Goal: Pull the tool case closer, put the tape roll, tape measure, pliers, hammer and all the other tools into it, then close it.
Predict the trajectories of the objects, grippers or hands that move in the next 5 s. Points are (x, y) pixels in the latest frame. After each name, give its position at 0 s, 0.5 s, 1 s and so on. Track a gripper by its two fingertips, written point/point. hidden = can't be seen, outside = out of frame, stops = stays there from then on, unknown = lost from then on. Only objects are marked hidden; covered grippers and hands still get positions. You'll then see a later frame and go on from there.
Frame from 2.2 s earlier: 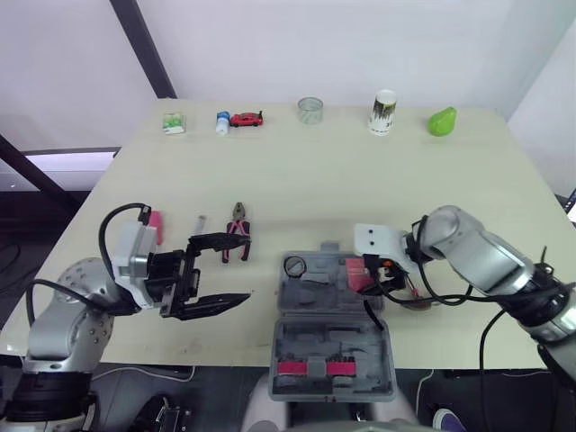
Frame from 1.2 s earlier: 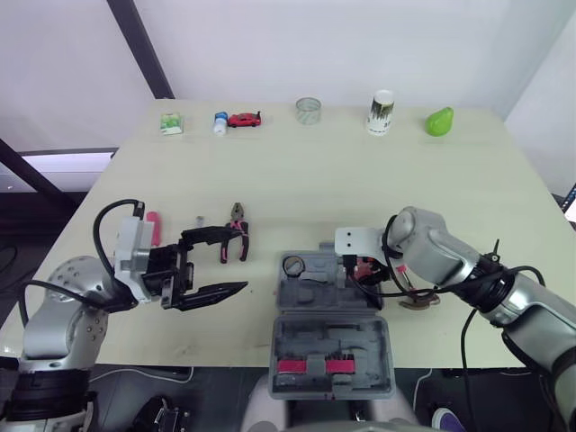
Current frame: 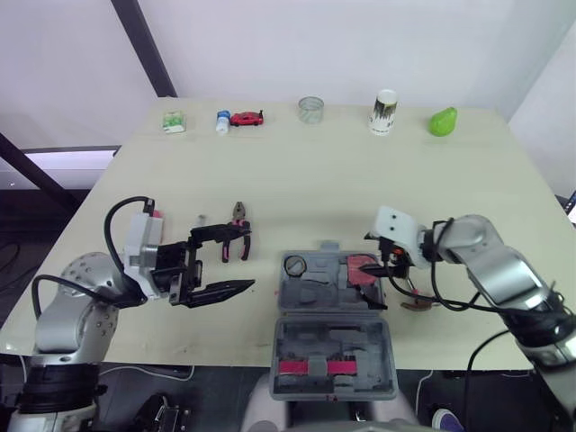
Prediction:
left gripper: (251, 230)/(256, 281) (251, 231)/(256, 282) (250, 231)/(254, 282) (248, 229)/(253, 280) (231, 224)/(243, 266) (148, 252)/(181, 266) (82, 303)/(120, 307) (129, 268)/(165, 275) (198, 233)/(231, 234) (228, 229)/(252, 225) (233, 229)/(255, 227)
right gripper: (358, 268)/(364, 238) (355, 266)/(358, 248) (347, 272)/(349, 257) (346, 274)/(347, 258) (353, 273)/(356, 257) (443, 273)/(455, 262) (517, 343)/(553, 334) (485, 323)/(513, 300) (408, 280)/(421, 239) (384, 270)/(393, 228) (376, 270)/(385, 227)

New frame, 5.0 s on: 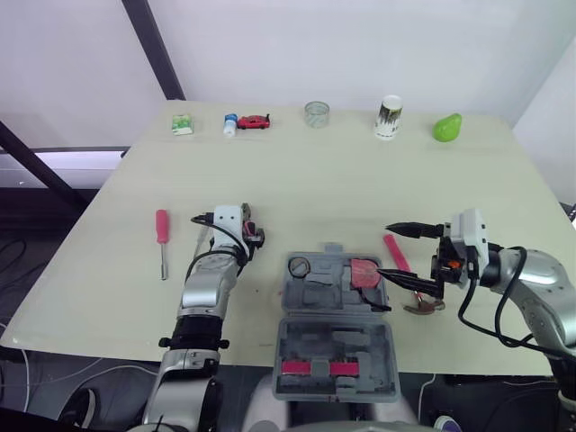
pink and black pliers: (242, 233) (243, 232) (286, 235) (329, 238) (354, 243) (352, 246) (352, 243) (350, 246) (348, 257) (345, 268) (339, 279)
left gripper: (233, 229)/(255, 227) (235, 229)/(254, 227) (284, 230)/(293, 237) (334, 232)/(333, 248) (363, 236)/(355, 257) (359, 239)/(351, 260) (357, 235)/(350, 257) (347, 233)/(341, 259) (317, 231)/(312, 264) (287, 230)/(284, 269) (262, 230)/(260, 276)
right gripper: (376, 270)/(385, 227) (373, 257)/(386, 218) (366, 259)/(376, 219) (359, 262)/(367, 221) (356, 260)/(361, 226) (363, 257)/(366, 234) (366, 258)/(369, 237) (361, 258)/(364, 241) (360, 267)/(363, 253) (359, 277)/(362, 264) (356, 286)/(358, 275)

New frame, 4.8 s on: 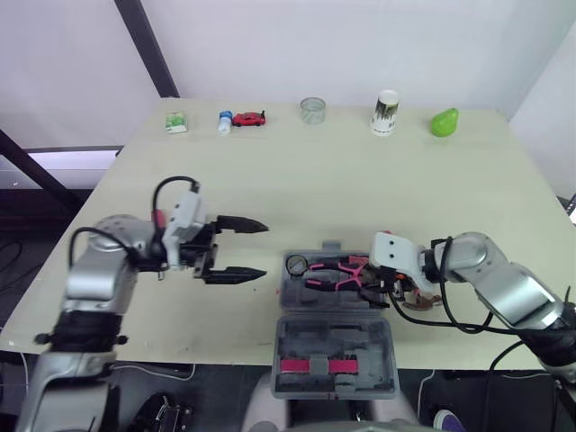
pink and black pliers: (344, 274) (332, 285) (320, 295) stops
left gripper: (269, 229)/(267, 273) (252, 233)/(249, 280) (236, 237)/(231, 287) (239, 236)/(234, 287) (242, 235)/(238, 287) (245, 234)/(242, 286) (249, 237)/(246, 288) (253, 243)/(251, 291) (235, 238)/(243, 278) (166, 266)/(187, 293) (106, 301)/(135, 320)
right gripper: (358, 283)/(361, 271) (352, 291)/(354, 280) (347, 300)/(347, 290) (340, 297)/(341, 288) (334, 292)/(335, 284) (328, 286)/(328, 280) (324, 285)/(324, 280) (323, 287)/(323, 282) (349, 268)/(350, 264) (429, 292)/(447, 273) (491, 328)/(522, 309)

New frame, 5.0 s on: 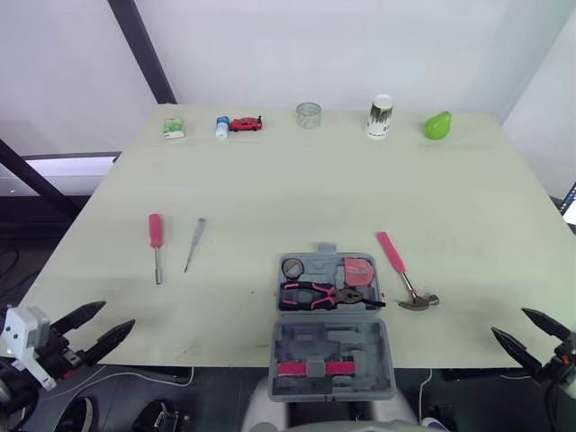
pink tape measure: (361, 272) (361, 272) (361, 272) (361, 272) (361, 272) (360, 271) (359, 271) (358, 264) (357, 252) (356, 242) (356, 242)
pink and black pliers: (320, 297) (320, 297) (320, 297) (320, 297) (320, 297) (319, 296) (319, 296) (319, 285) (318, 271) (319, 261) (319, 261)
grey tool case: (333, 326) (333, 326) (333, 326) (333, 326) (333, 326) (332, 326) (331, 326) (328, 315) (326, 298) (326, 287) (326, 286)
black tape roll: (294, 267) (294, 267) (294, 267) (294, 267) (294, 267) (294, 267) (293, 267) (294, 258) (294, 245) (295, 237) (294, 236)
pink utility knife: (317, 367) (317, 367) (317, 367) (317, 367) (317, 367) (316, 367) (315, 367) (313, 354) (311, 334) (311, 320) (311, 320)
left gripper: (106, 301)/(135, 320) (113, 305)/(140, 325) (200, 292)/(214, 323) (244, 296)/(250, 321) (261, 311)/(262, 318) (271, 314)/(271, 317) (279, 313)/(279, 316) (283, 301)/(283, 304) (284, 285)/(284, 288) (285, 274)/(285, 277) (285, 274)/(285, 276)
right gripper: (491, 328)/(522, 309) (489, 320)/(519, 301) (430, 320)/(447, 292) (398, 320)/(406, 297) (384, 318)/(386, 312) (379, 317)/(379, 314) (375, 316)/(375, 314) (372, 307)/(372, 305) (368, 292)/(368, 290) (367, 282)/(367, 279) (366, 281)/(366, 278)

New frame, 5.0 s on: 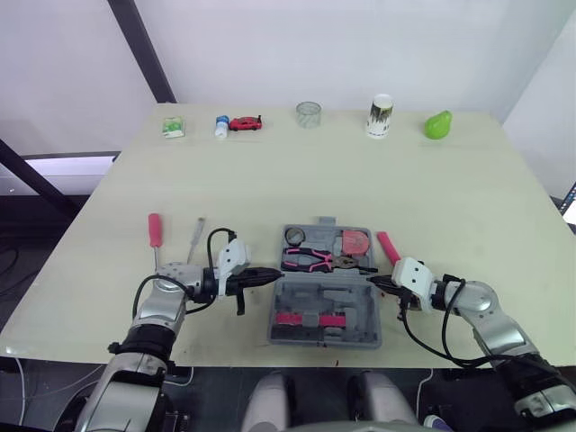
grey tool case: (326, 286) (329, 286) (335, 285) (336, 285) (337, 285) (337, 285) (335, 285) stops
pink utility knife: (311, 320) (314, 320) (320, 320) (322, 320) (323, 319) (324, 319) (321, 319) stops
right gripper: (366, 281)/(366, 278) (370, 280)/(370, 277) (374, 278)/(374, 276) stops

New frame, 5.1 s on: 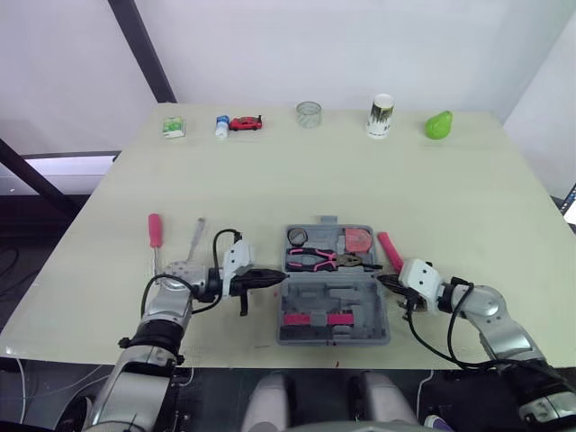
clear tester screwdriver: (196, 242) (196, 242) (196, 242) (196, 242) (196, 242) (196, 242) (196, 242) (196, 242) (199, 243) (213, 254) (232, 283)
left gripper: (288, 274)/(288, 277) (259, 273)/(259, 276) (168, 276)/(191, 288) (111, 305)/(144, 314) (100, 311)/(135, 317) (122, 286)/(160, 294) (149, 255)/(187, 254) (184, 239)/(215, 237) (194, 241)/(211, 239) (212, 253)/(218, 253) (230, 283)/(237, 283)
right gripper: (376, 279)/(376, 276) (406, 275)/(407, 273) (478, 308)/(497, 297) (514, 341)/(545, 329) (519, 343)/(555, 329) (494, 320)/(525, 296) (434, 298)/(454, 259) (416, 296)/(432, 253) (411, 305)/(424, 258) (418, 310)/(430, 263) (434, 323)/(440, 274)

